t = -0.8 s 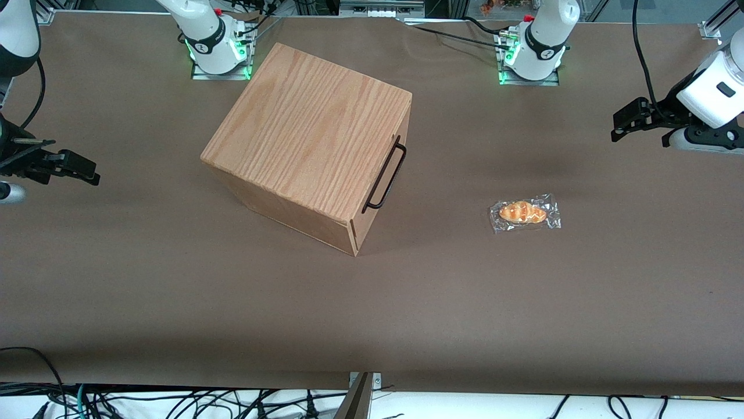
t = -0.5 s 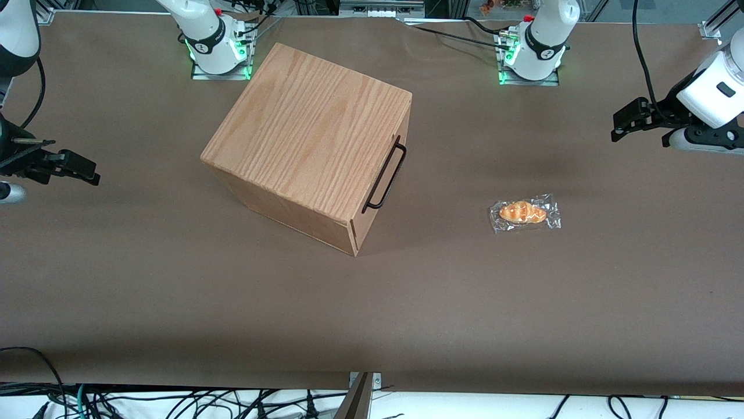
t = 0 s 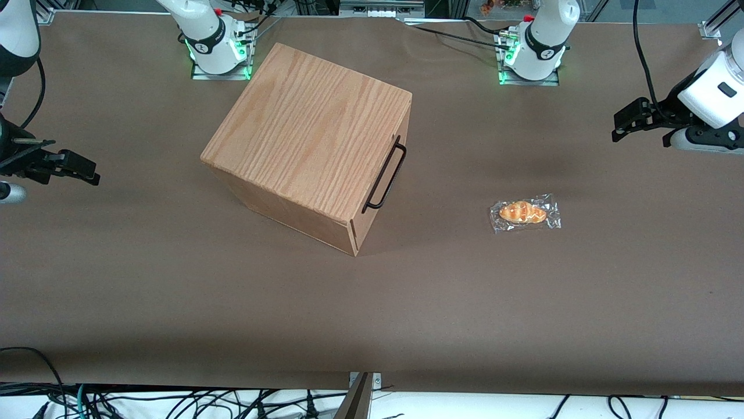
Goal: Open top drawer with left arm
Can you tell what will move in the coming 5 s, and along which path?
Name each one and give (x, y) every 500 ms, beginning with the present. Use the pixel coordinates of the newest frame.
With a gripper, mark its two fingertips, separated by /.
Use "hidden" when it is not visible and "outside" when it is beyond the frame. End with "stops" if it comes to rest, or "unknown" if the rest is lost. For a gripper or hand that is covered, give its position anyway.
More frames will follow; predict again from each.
wooden top drawer with black handle: (330, 154) (330, 154) (330, 154) (330, 154) (330, 154) (330, 154) (330, 154) (333, 155) (359, 165) (378, 173) (390, 178)
gripper: (614, 137)/(661, 142) (614, 136)/(661, 140) (613, 135)/(660, 139) (547, 145)/(588, 156) (438, 167)/(471, 184) (390, 170)/(420, 188) (385, 174)/(414, 194) (389, 176)/(417, 197) (413, 188)/(443, 208) (436, 198)/(466, 216) (446, 203)/(476, 221)

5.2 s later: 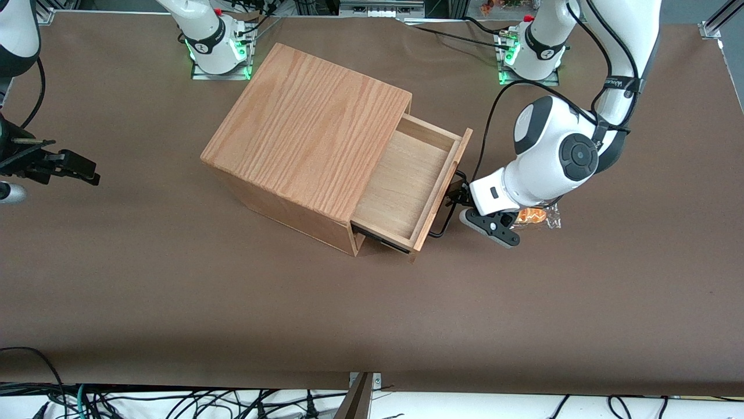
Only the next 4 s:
wooden top drawer with black handle: (393, 179) (404, 184) (419, 189) stops
gripper: (448, 204)/(478, 222) (458, 209)/(489, 227) (473, 215)/(504, 233) (473, 215)/(504, 233) (472, 215)/(502, 232) (489, 191)/(520, 210) (561, 166)/(602, 180) (602, 164)/(650, 167) (616, 157)/(665, 158)

